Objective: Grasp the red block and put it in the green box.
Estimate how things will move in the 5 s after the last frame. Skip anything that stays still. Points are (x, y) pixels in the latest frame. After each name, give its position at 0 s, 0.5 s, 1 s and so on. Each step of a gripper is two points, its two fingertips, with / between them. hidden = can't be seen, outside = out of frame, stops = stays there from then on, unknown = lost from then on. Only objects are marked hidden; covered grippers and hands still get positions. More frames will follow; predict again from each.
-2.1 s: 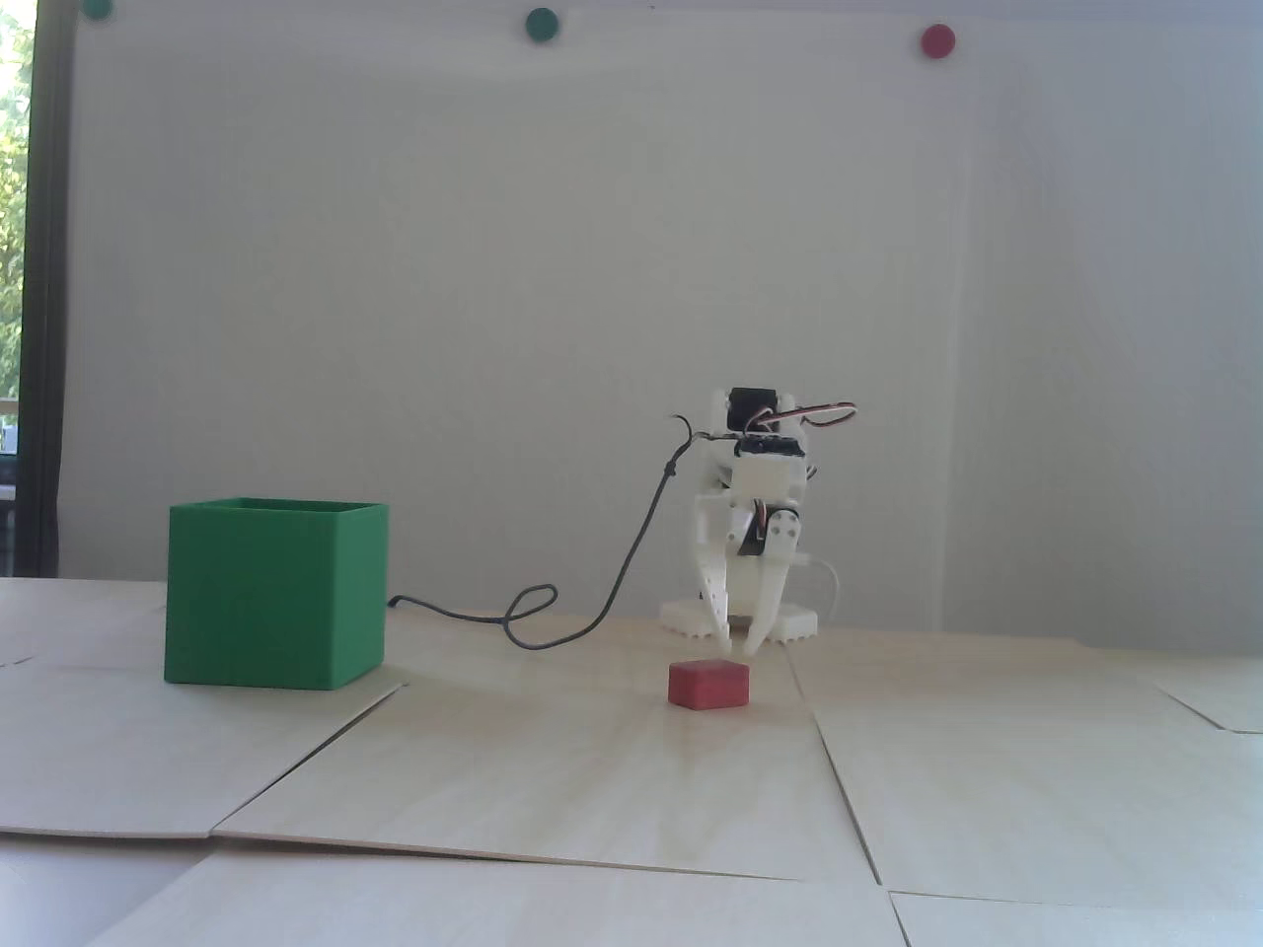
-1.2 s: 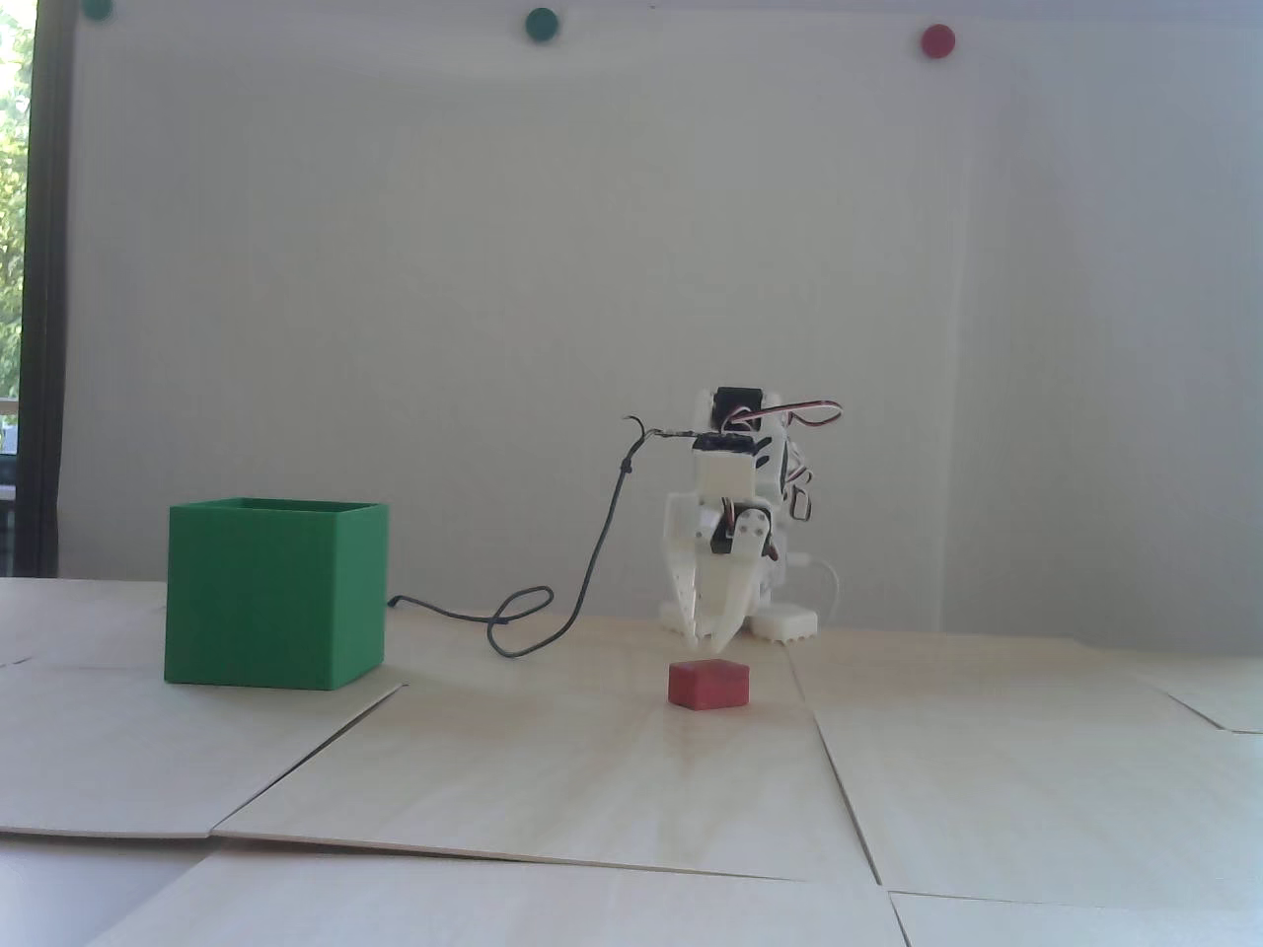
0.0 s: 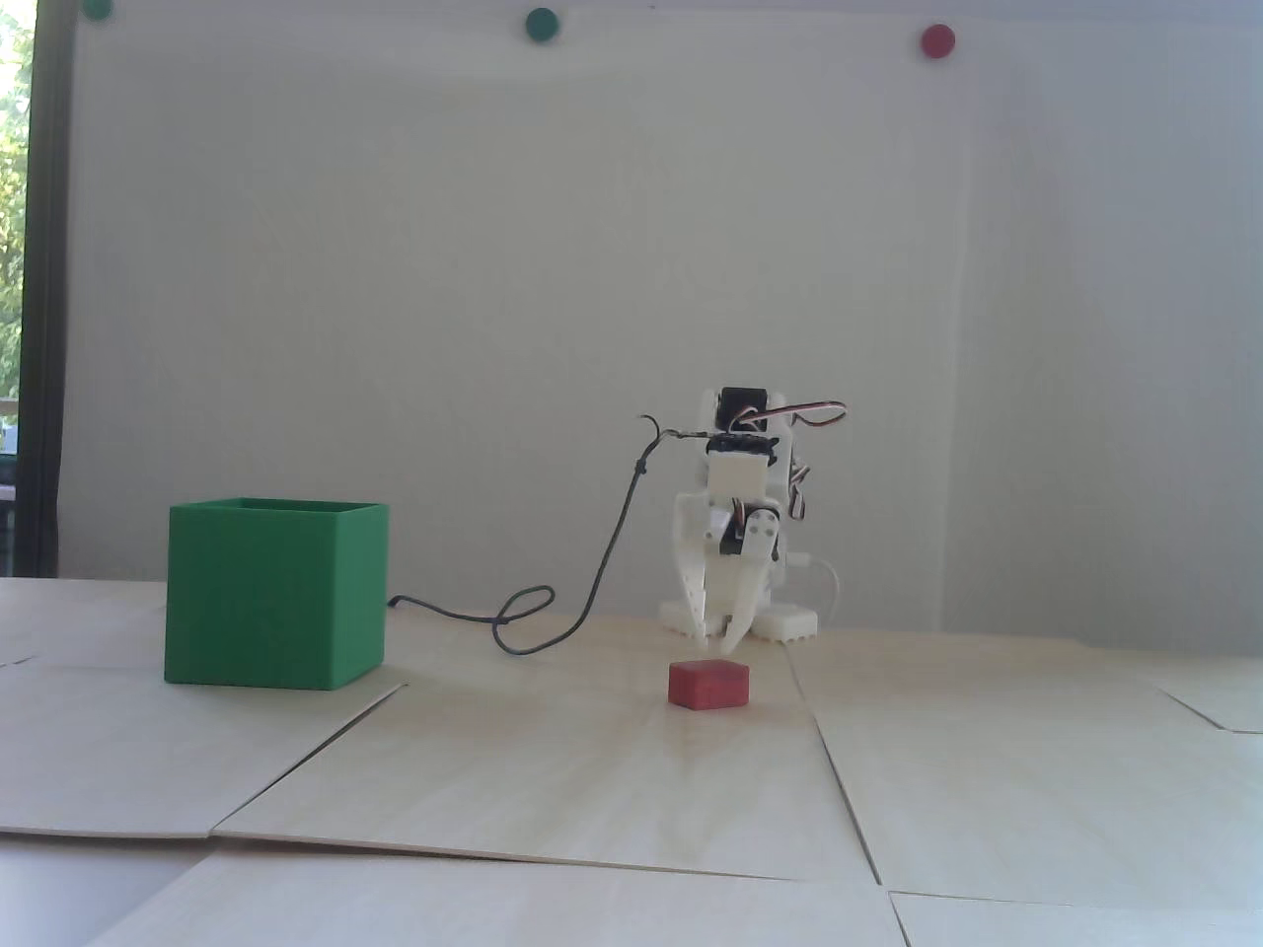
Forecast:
gripper: (728, 633)/(728, 633) (793, 562)/(793, 562) (785, 463)/(785, 463) (837, 533)/(837, 533) (816, 582)/(804, 580) (719, 634)/(701, 635) (667, 636)/(638, 637) (670, 627)/(647, 632) (739, 645)/(733, 655) (723, 638)/(722, 655) (699, 652)/(691, 660)

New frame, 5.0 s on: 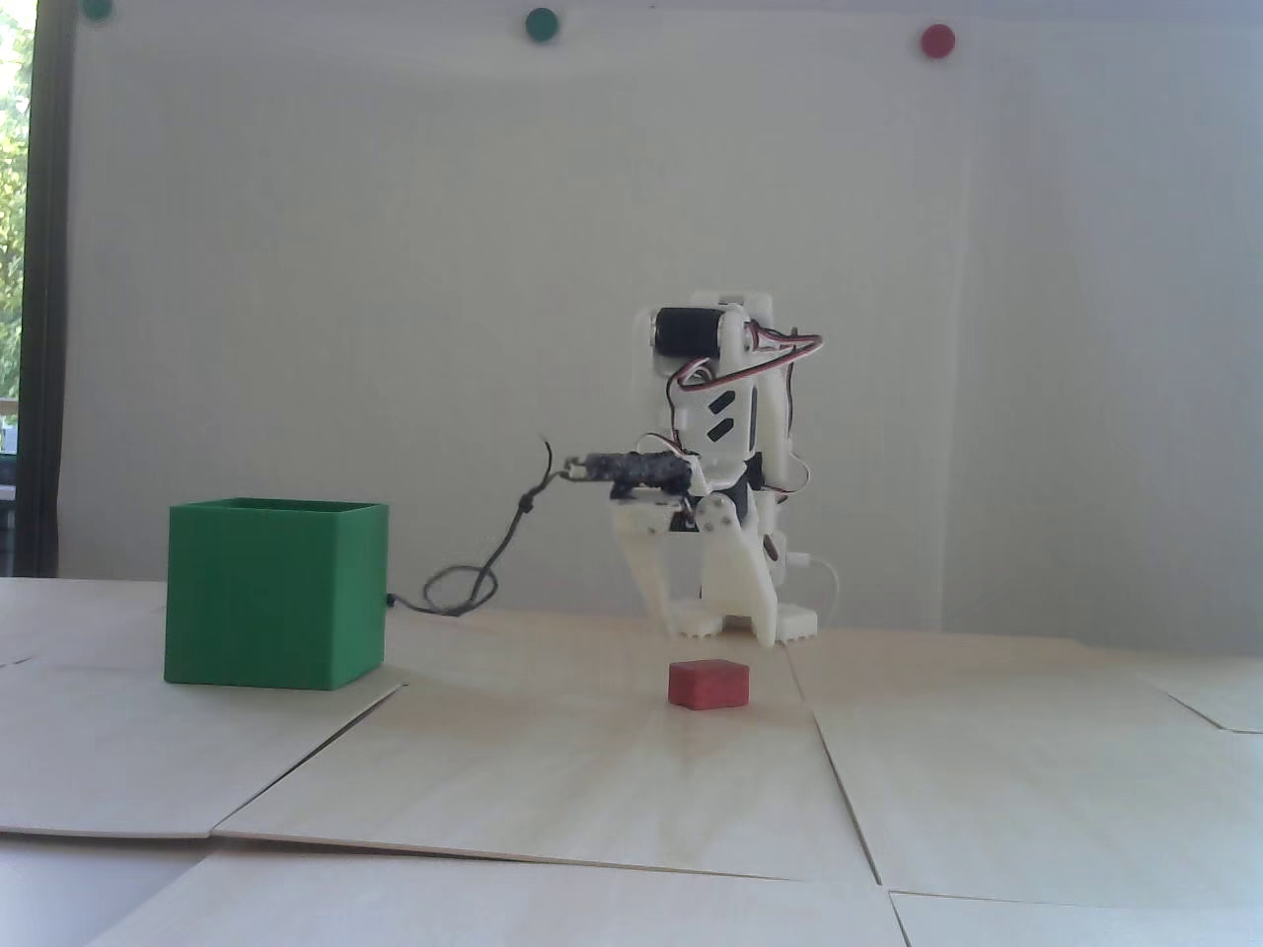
red block: (708, 685) (708, 685) (706, 683) (698, 680) (677, 614) (559, 463) (403, 368) (363, 328) (360, 306) (292, 322) hidden
gripper: (699, 652)/(691, 660) (692, 694)/(683, 696) (692, 703)/(684, 706) (693, 701)/(690, 702) (689, 641)/(686, 642) (539, 412)/(531, 403) (383, 367)/(375, 358) (362, 256)/(357, 239) (363, 278)/(359, 260) (272, 256)/(269, 238) (269, 255)/(259, 191)

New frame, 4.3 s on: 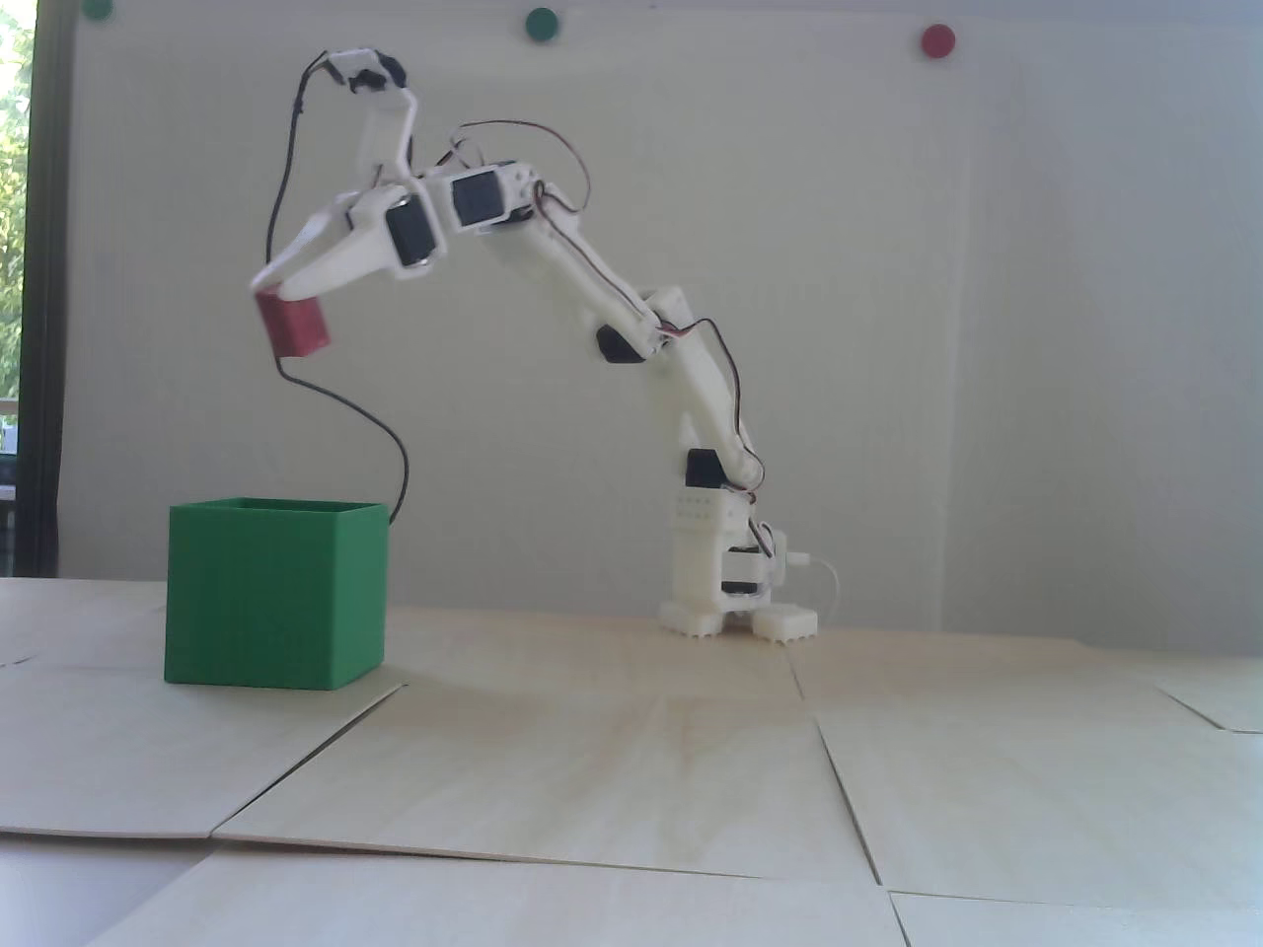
gripper: (293, 263)/(289, 245) (272, 255)/(269, 235) (272, 254)/(251, 120) (273, 254)/(251, 115) (265, 255)/(252, 171) (346, 327)/(346, 327) (543, 396)/(543, 396) (721, 496)/(721, 496) (744, 584)/(744, 584) (761, 636)/(761, 636) (755, 659)/(755, 659)

